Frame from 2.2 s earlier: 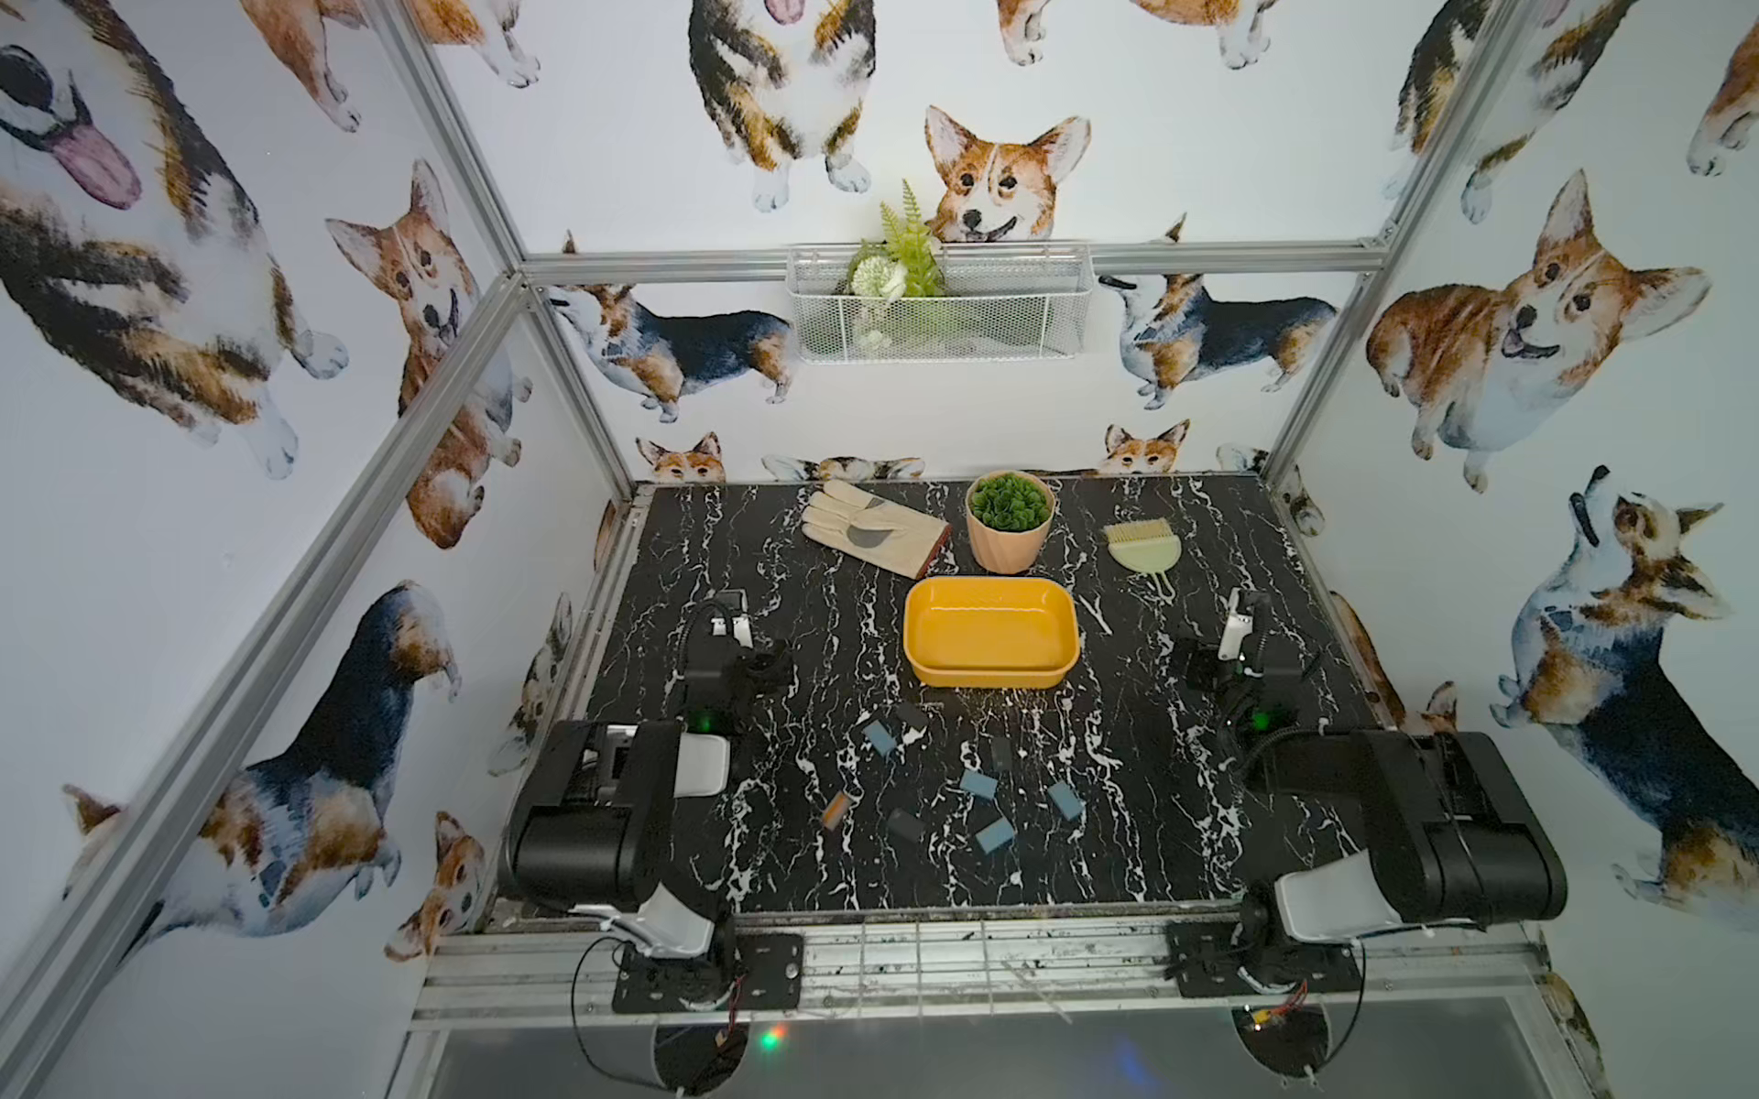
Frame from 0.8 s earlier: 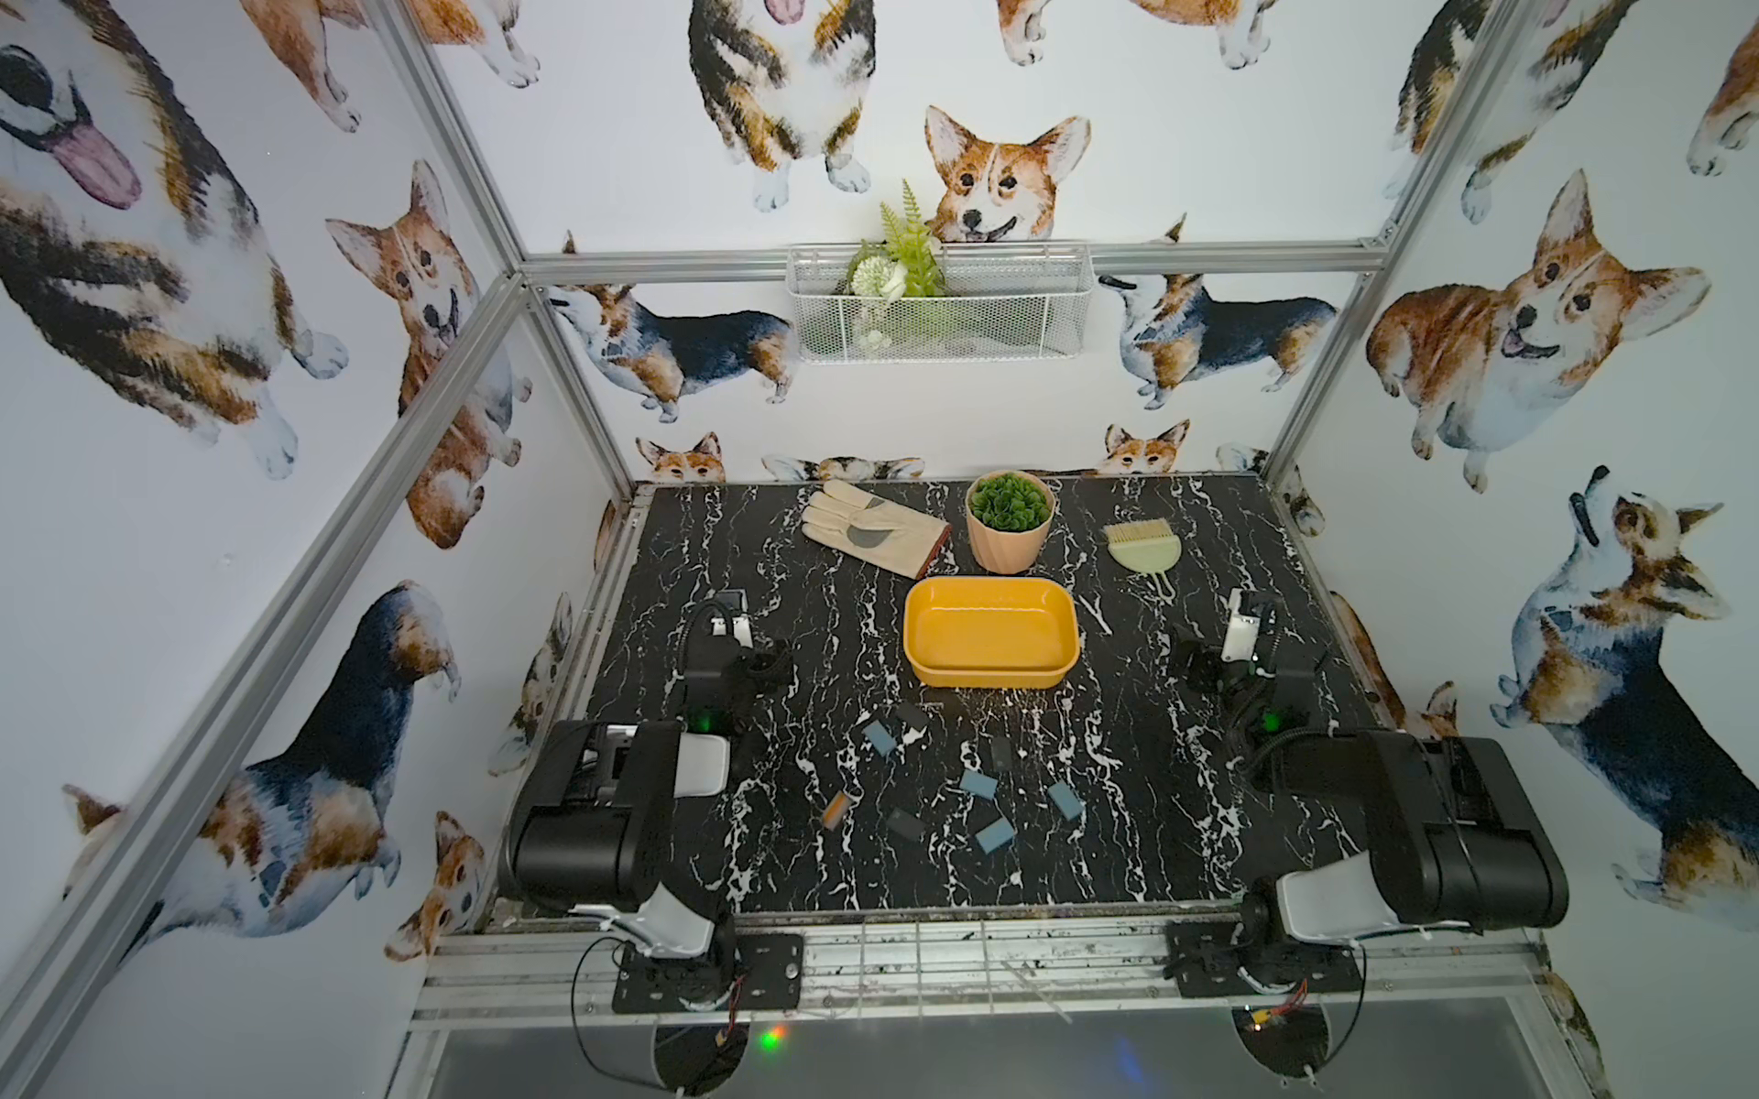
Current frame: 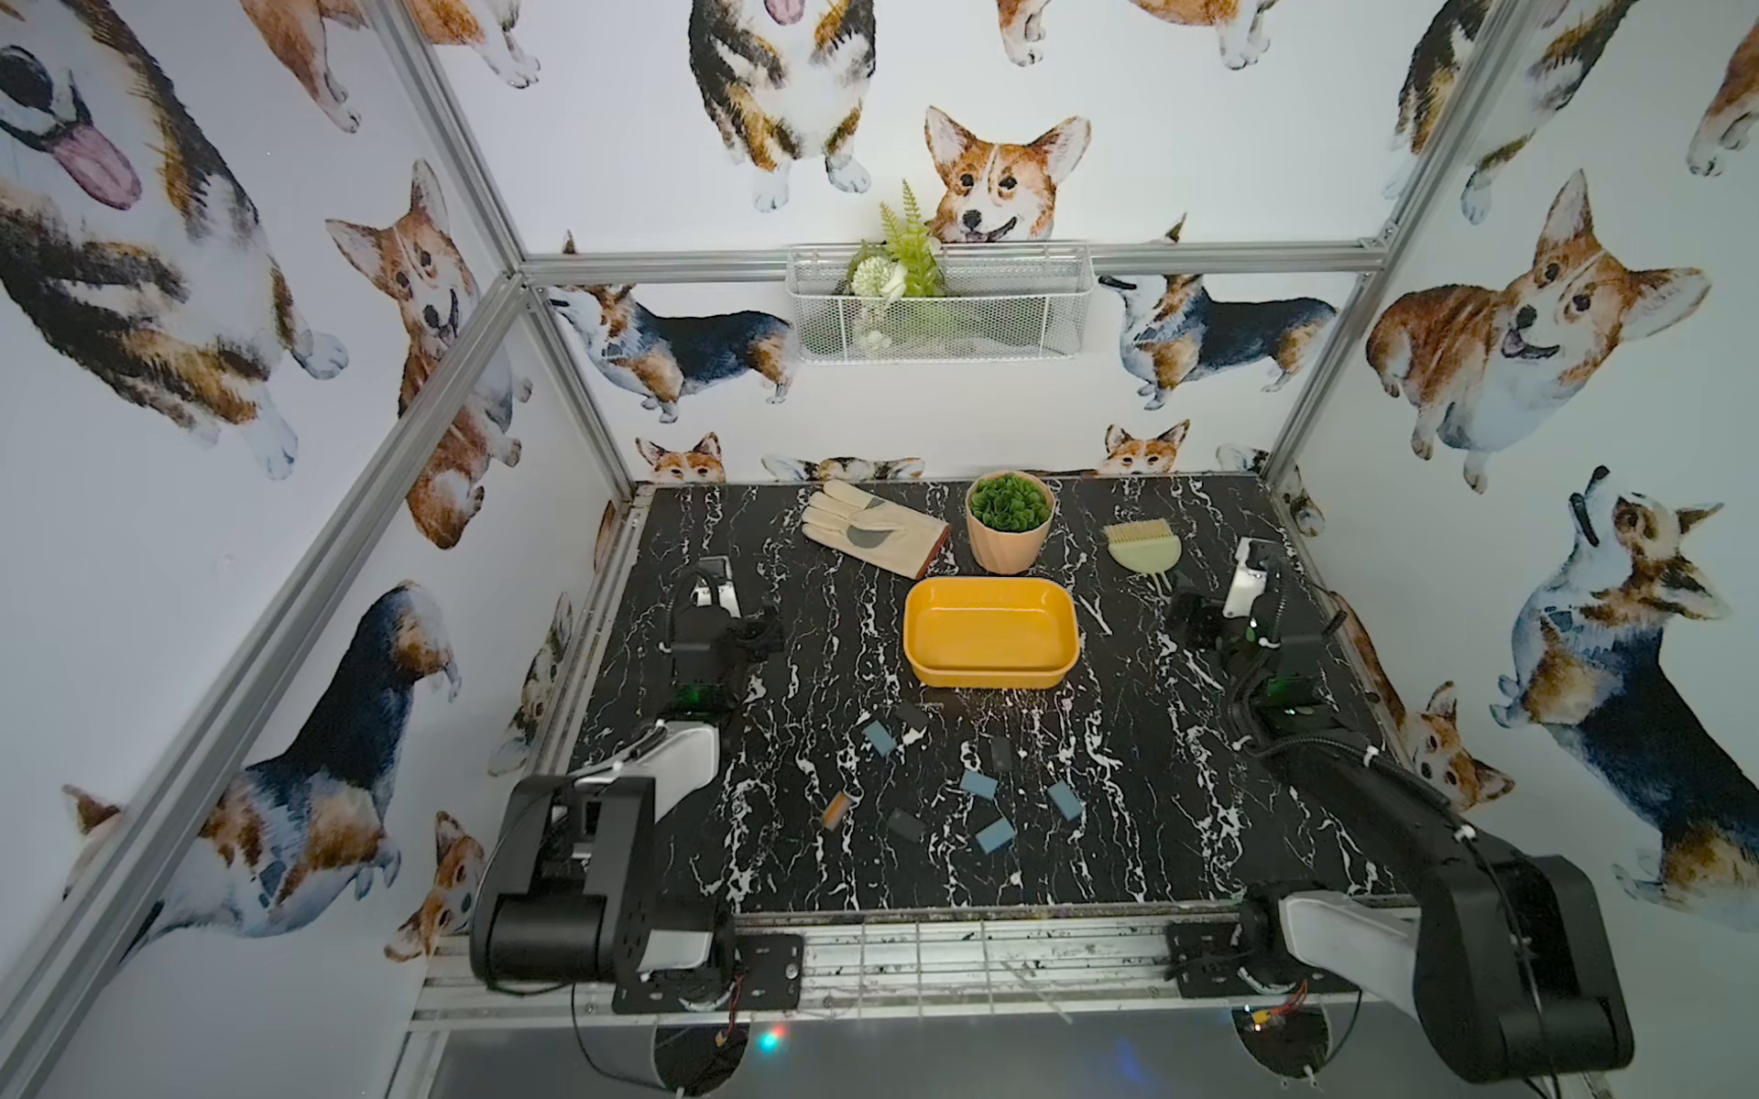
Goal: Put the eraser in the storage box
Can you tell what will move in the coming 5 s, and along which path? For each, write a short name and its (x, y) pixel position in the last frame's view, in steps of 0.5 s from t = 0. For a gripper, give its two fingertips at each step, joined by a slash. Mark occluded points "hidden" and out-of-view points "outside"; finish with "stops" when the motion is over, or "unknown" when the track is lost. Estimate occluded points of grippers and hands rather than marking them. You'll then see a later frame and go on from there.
robot's left gripper: (697, 604)/(765, 599) (645, 532)/(714, 501) (747, 574)/(821, 564) (748, 584)/(821, 574) (745, 587)/(818, 578) (741, 592)/(814, 581) (734, 596)/(807, 585) (734, 599)/(807, 587) (740, 583)/(812, 572) (752, 519)/(820, 506) (754, 508)/(816, 491)
robot's right gripper: (1179, 579)/(1247, 588) (1107, 609)/(1168, 612) (1058, 795)/(1124, 775) (1047, 816)/(1102, 794) (1040, 823)/(1087, 801) (1054, 809)/(1087, 795) (1049, 809)/(1069, 799) (1055, 806)/(1066, 801) (1056, 728)/(1067, 724) (1001, 653)/(1012, 649) (950, 624)/(960, 621)

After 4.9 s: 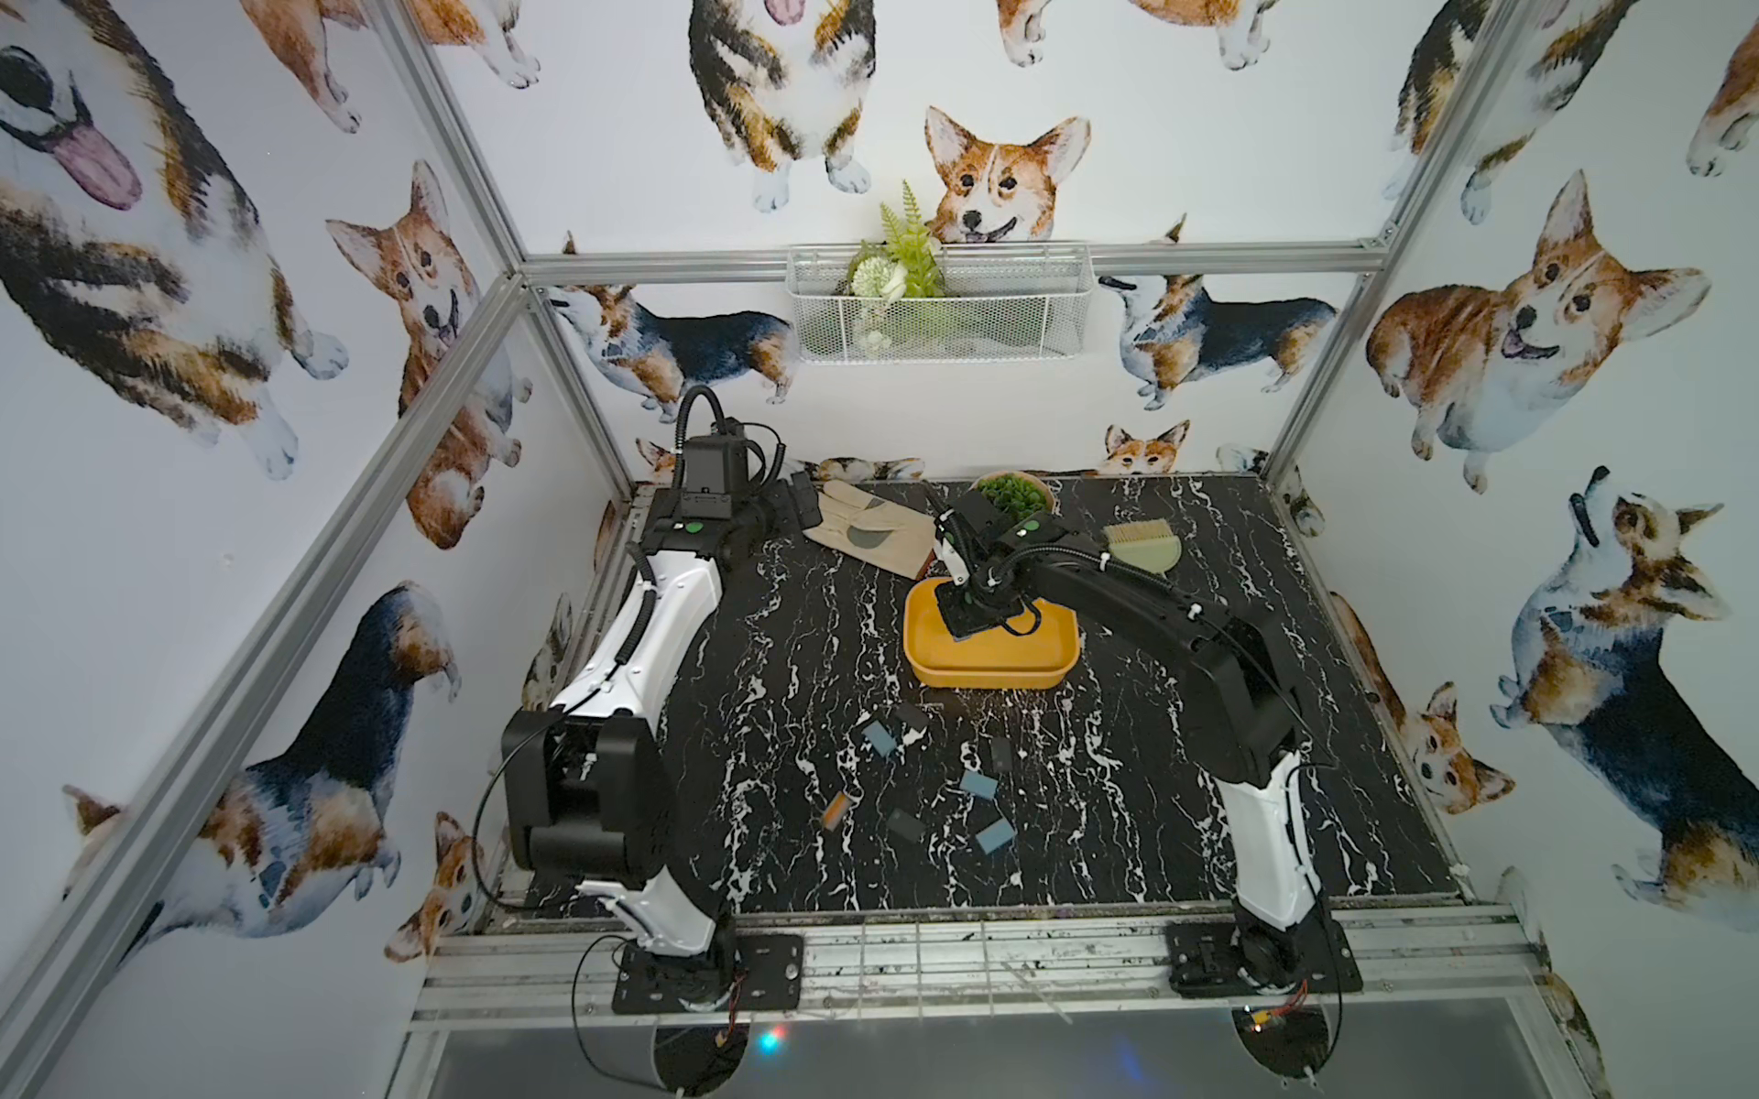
robot's left gripper: (753, 508)/(815, 491) (753, 509)/(815, 492) (752, 516)/(813, 498) (750, 518)/(811, 500) (748, 520)/(808, 502) (746, 519)/(807, 501) (772, 605)/(835, 589) (828, 710)/(892, 697) (843, 724)/(901, 715) (845, 744)/(895, 736) (850, 746)/(887, 739)
robot's right gripper: (954, 624)/(964, 621) (940, 633)/(950, 631) (944, 656)/(954, 654) (937, 660)/(948, 657) (928, 664)/(952, 657) (925, 647)/(965, 634) (981, 606)/(1044, 597) (1043, 628)/(1106, 630) (1069, 644)/(1129, 655) (1076, 655)/(1135, 667) (1080, 658)/(1140, 671)

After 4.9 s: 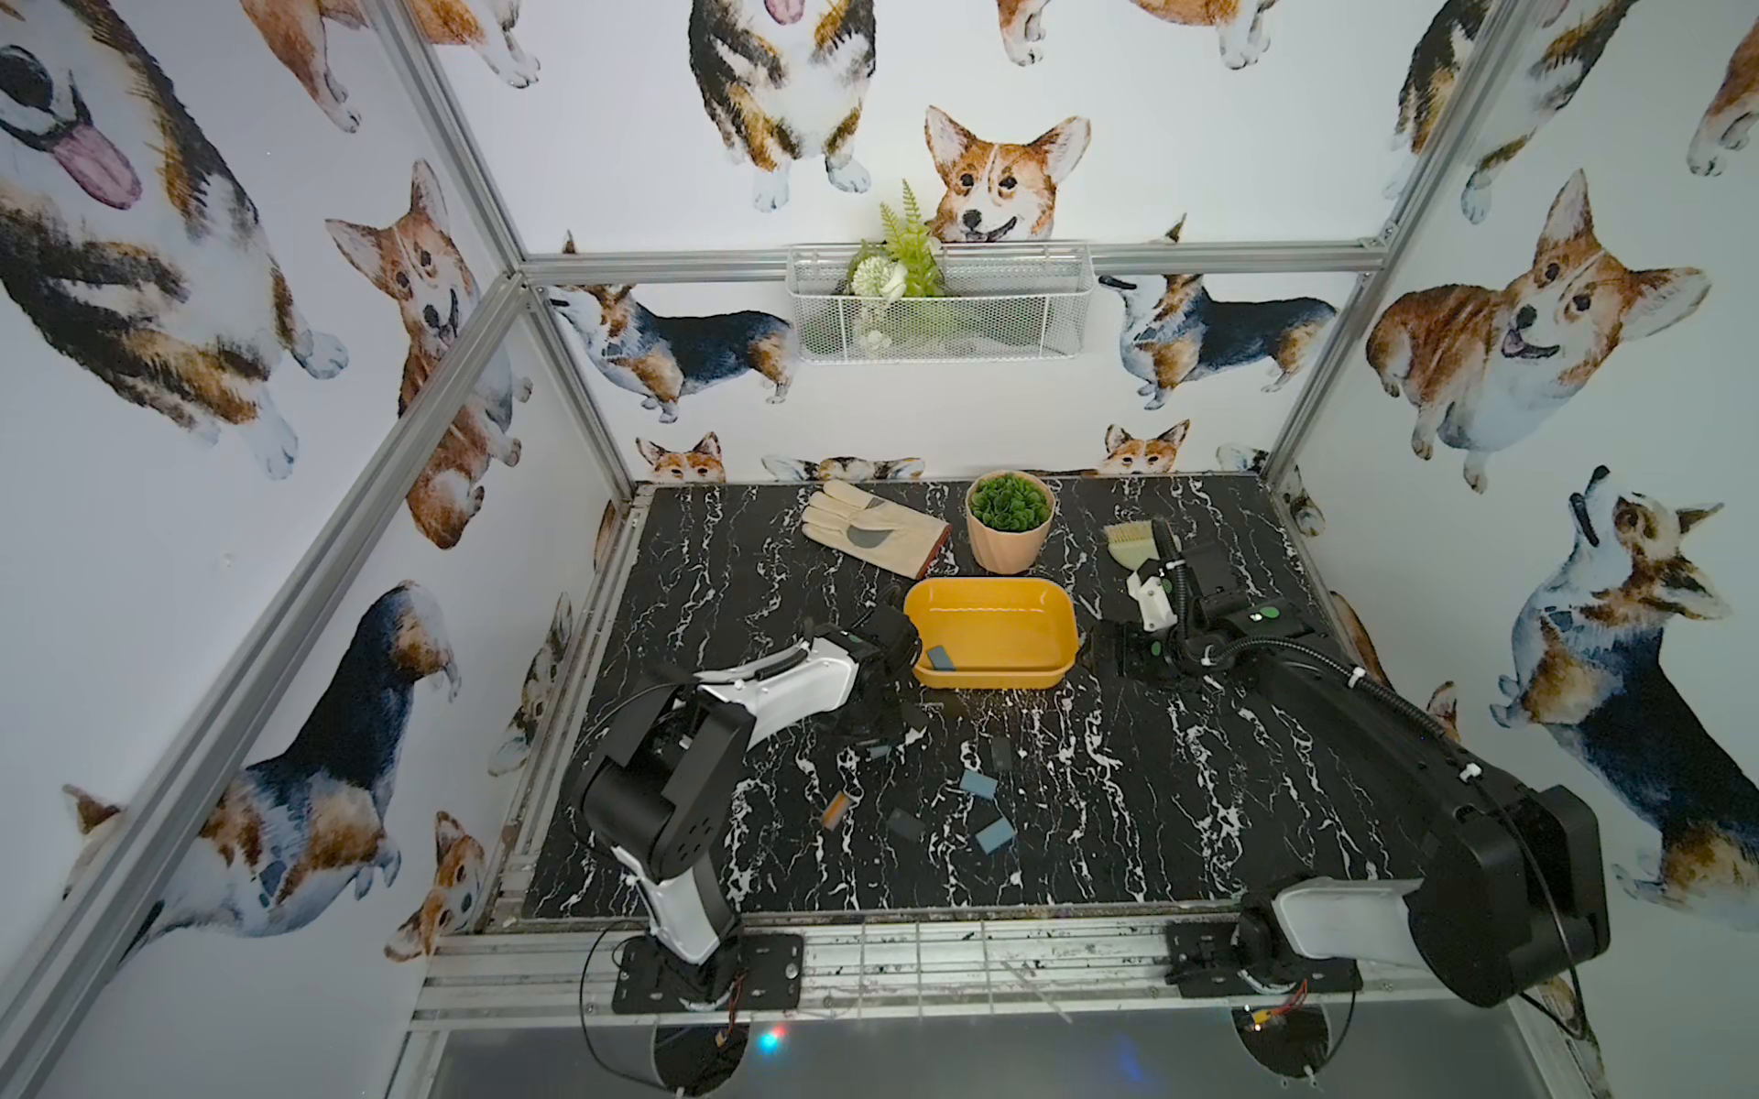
blue eraser: (877, 742) (871, 745) (873, 729) (895, 661) (927, 608) (941, 611) (941, 616) stops
robot's left gripper: (848, 746)/(890, 738) (857, 744)/(883, 740) (866, 739)/(879, 737) (878, 653)/(891, 652) (926, 593)/(938, 593) (937, 607)/(949, 608) (940, 608)/(951, 609) (932, 611)/(943, 611) (927, 617)/(938, 618) (923, 619)/(942, 619) (932, 577)/(975, 575)
robot's right gripper: (1079, 659)/(1139, 671) (1080, 661)/(1140, 674) (1080, 662)/(1140, 675) (1085, 657)/(1144, 671) (1122, 658)/(1182, 679) (1124, 665)/(1184, 687) (1121, 672)/(1181, 696) (1118, 674)/(1176, 699) (1118, 677)/(1176, 703) (1117, 677)/(1175, 703) (1084, 673)/(1144, 683)

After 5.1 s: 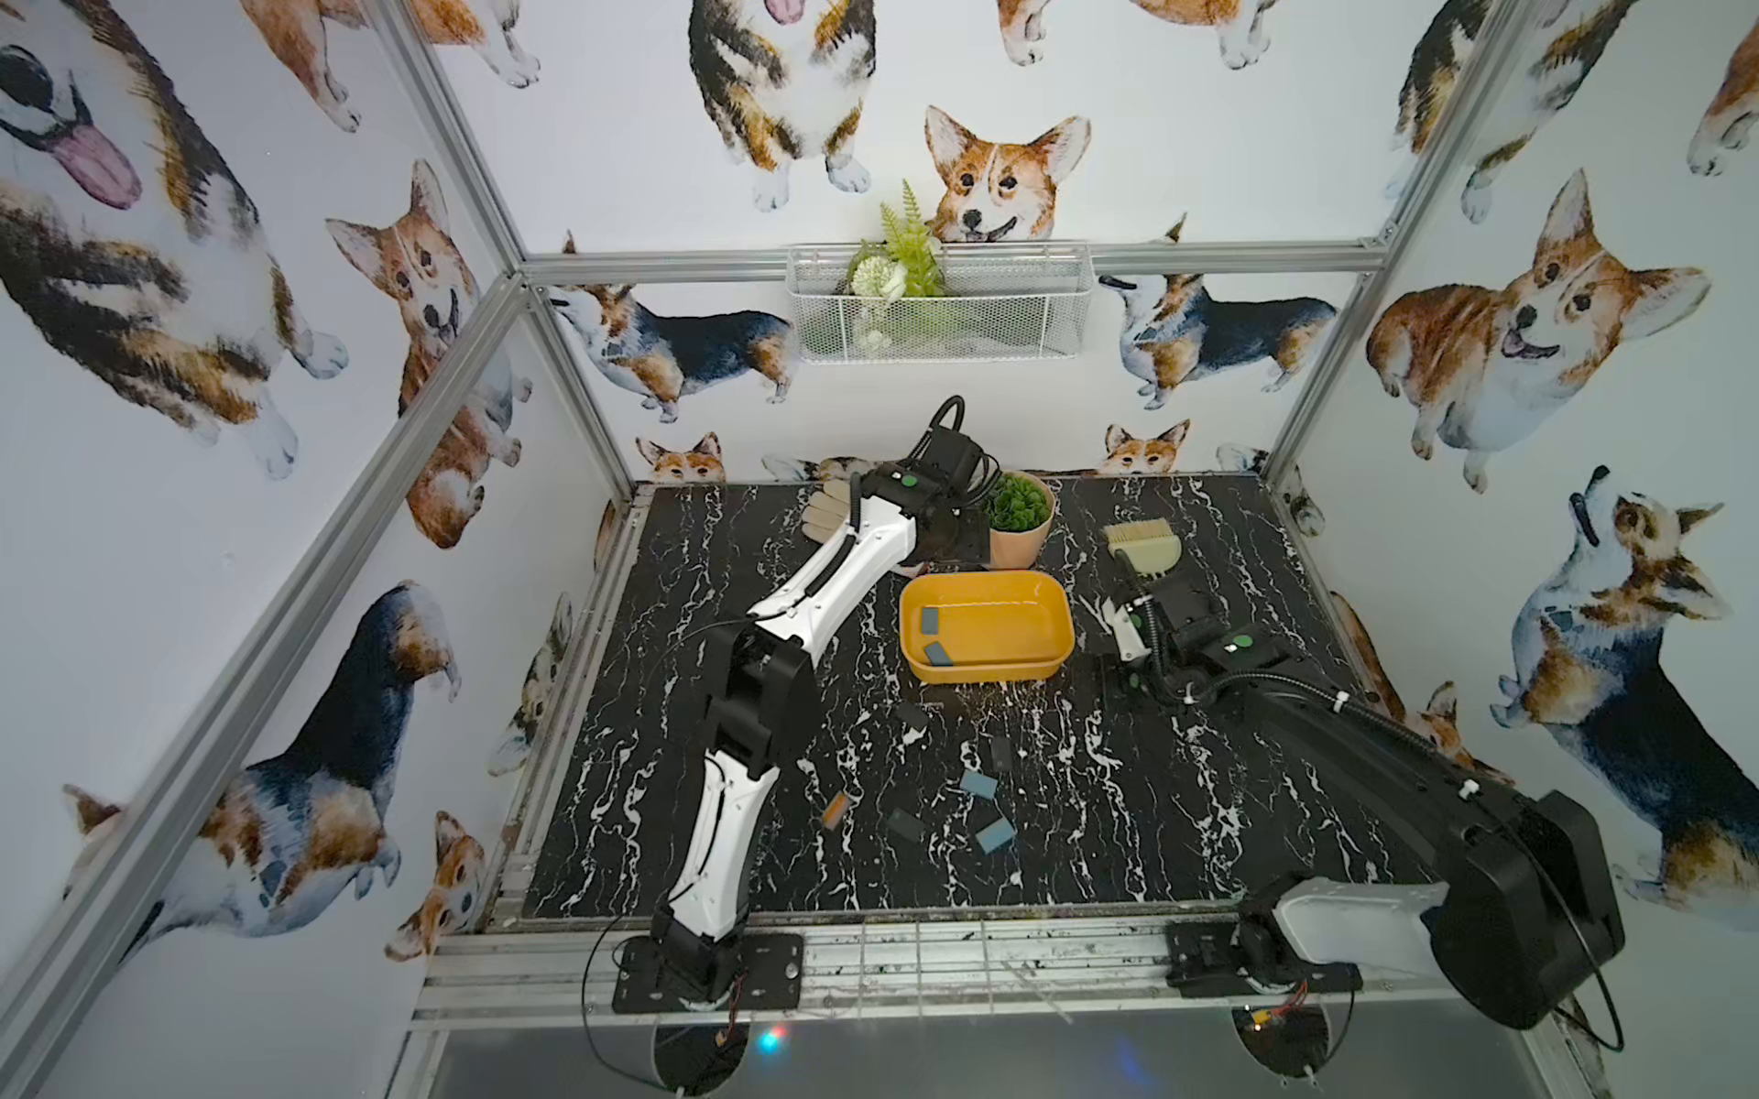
dark gray eraser: (1000, 753) (1000, 753) (1000, 753) (1000, 753) (1000, 753) (1000, 753) (1000, 753) (999, 754) (998, 756) (998, 751) (989, 704)
robot's left gripper: (933, 554)/(981, 552) (791, 498)/(858, 487) (720, 539)/(782, 516) (713, 550)/(773, 524) stops
robot's right gripper: (1066, 690)/(1128, 693) (1007, 720)/(1066, 707) (993, 741)/(1038, 730) (985, 755)/(1025, 745) (988, 756)/(1016, 749) (983, 754)/(1022, 741) (985, 760)/(1015, 748) (989, 765)/(1017, 753) (988, 767)/(1013, 756) (993, 762)/(1008, 756) (989, 694)/(1007, 688)

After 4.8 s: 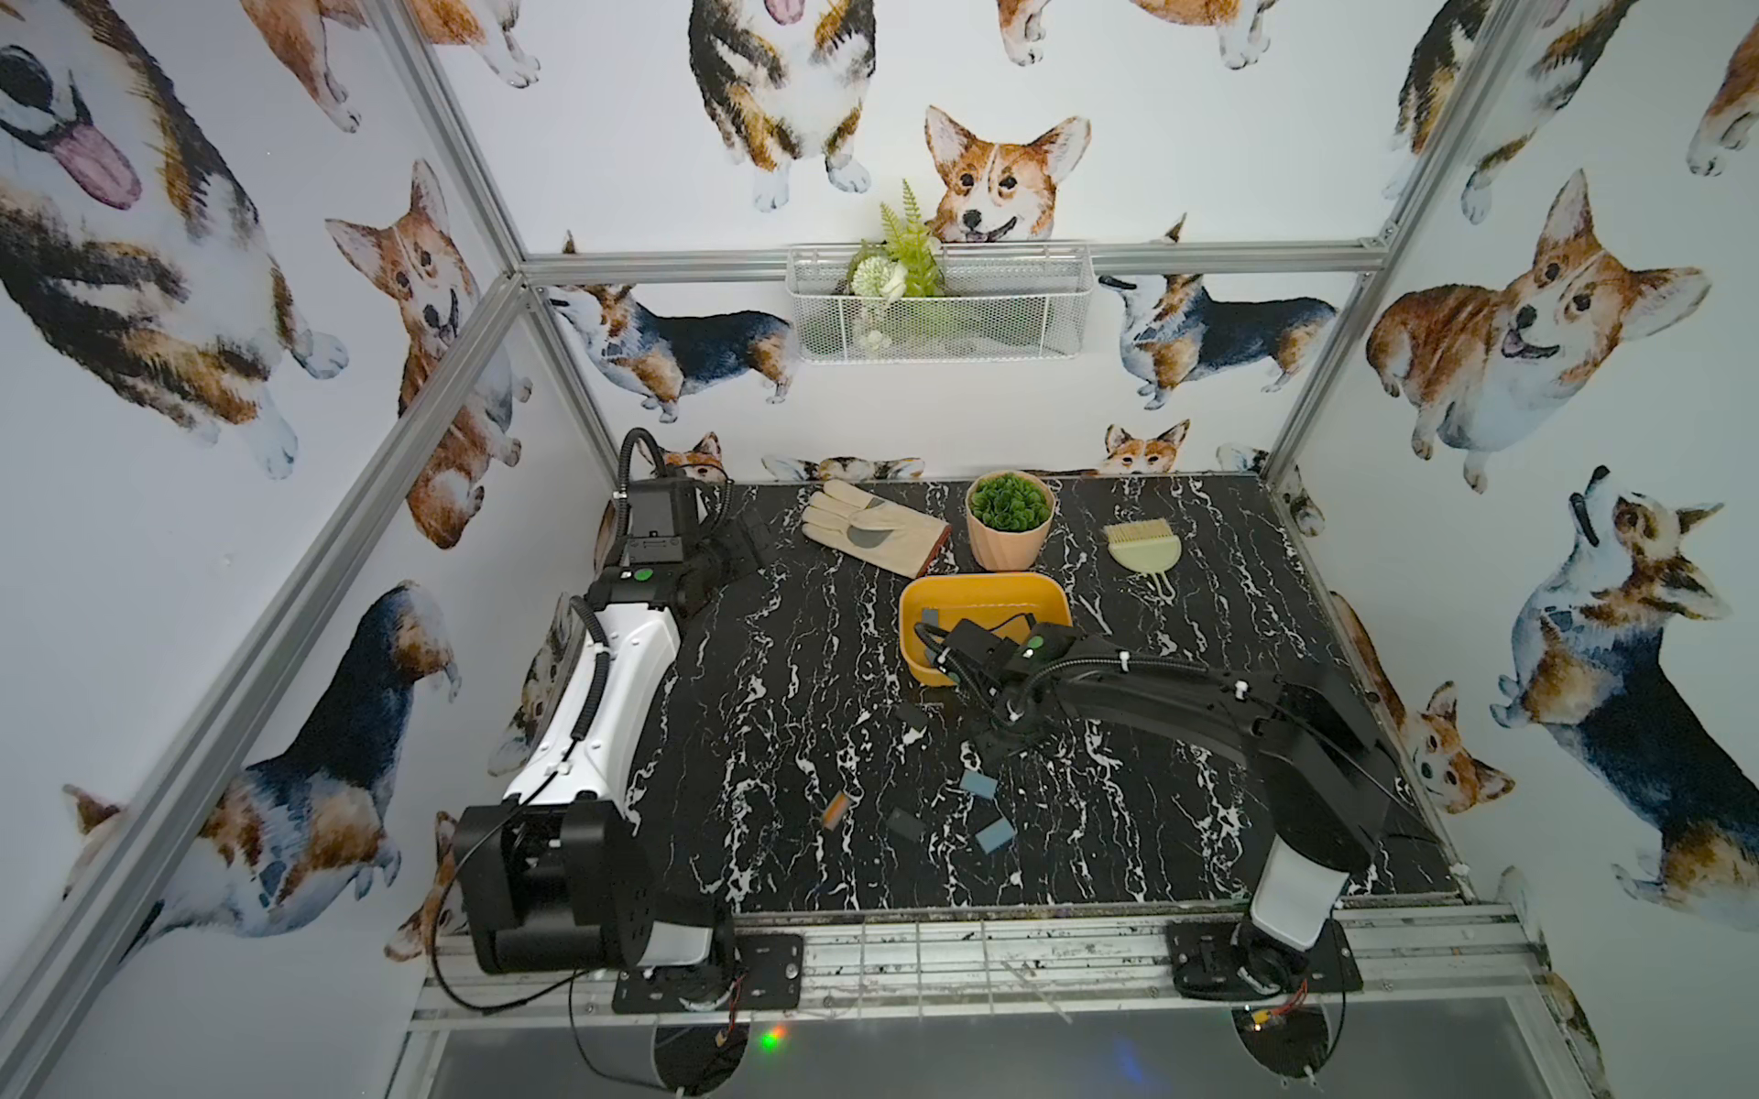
dark gray eraser: (998, 745) (977, 644) (962, 626) (970, 624) (972, 622) (973, 621) (973, 621) (973, 621) (973, 621) hidden hidden
robot's left gripper: (710, 557)/(769, 530) (714, 543)/(772, 517) (725, 526)/(780, 499) (727, 522)/(781, 494) (725, 532)/(781, 506) (769, 581)/(831, 569) (759, 617)/(822, 604) (751, 621)/(815, 606) (746, 621)/(809, 605) (741, 621)/(804, 605) (745, 575)/(808, 558)
robot's right gripper: (994, 746)/(1010, 739) (974, 634)/(991, 630) (951, 623)/(970, 618) (955, 624)/(990, 614) (954, 717)/(997, 686) (972, 729)/(1024, 703) (972, 796)/(1011, 762) (974, 805)/(999, 779) (969, 803)/(989, 781) (974, 786)/(985, 774) (968, 648)/(982, 639)

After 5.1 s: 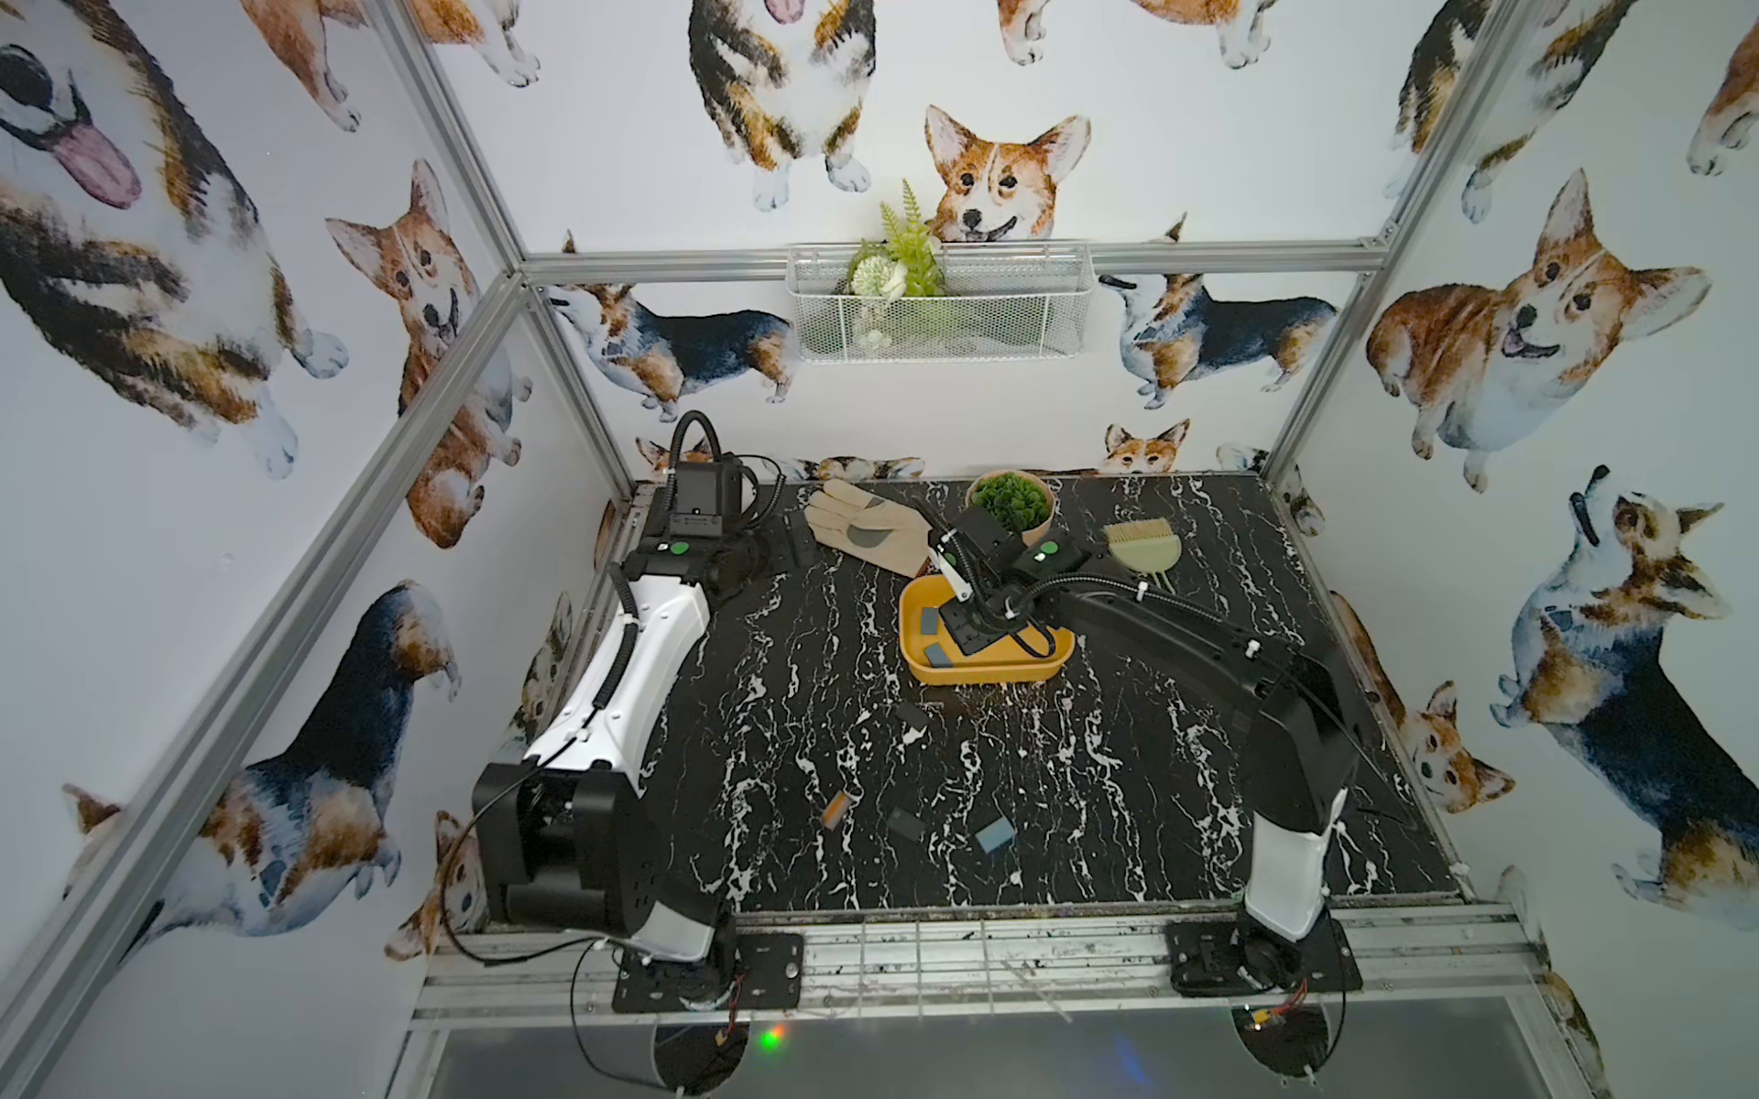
robot's left gripper: (750, 555)/(811, 537) (768, 513)/(825, 496) (775, 509)/(830, 491) (771, 514)/(825, 495) (768, 517)/(821, 498) (764, 518)/(816, 498) (762, 520)/(815, 500) (753, 513)/(808, 492) (732, 528)/(789, 506) (721, 543)/(780, 520) (718, 548)/(776, 524)
robot's right gripper: (961, 632)/(975, 624) (952, 612)/(966, 607) (949, 624)/(963, 620) (948, 628)/(961, 625) (947, 625)/(961, 622) (945, 623)/(963, 619) (937, 619)/(964, 613) (923, 657)/(965, 634) (910, 730)/(938, 704) (901, 737)/(925, 715) (902, 734)/(923, 714)

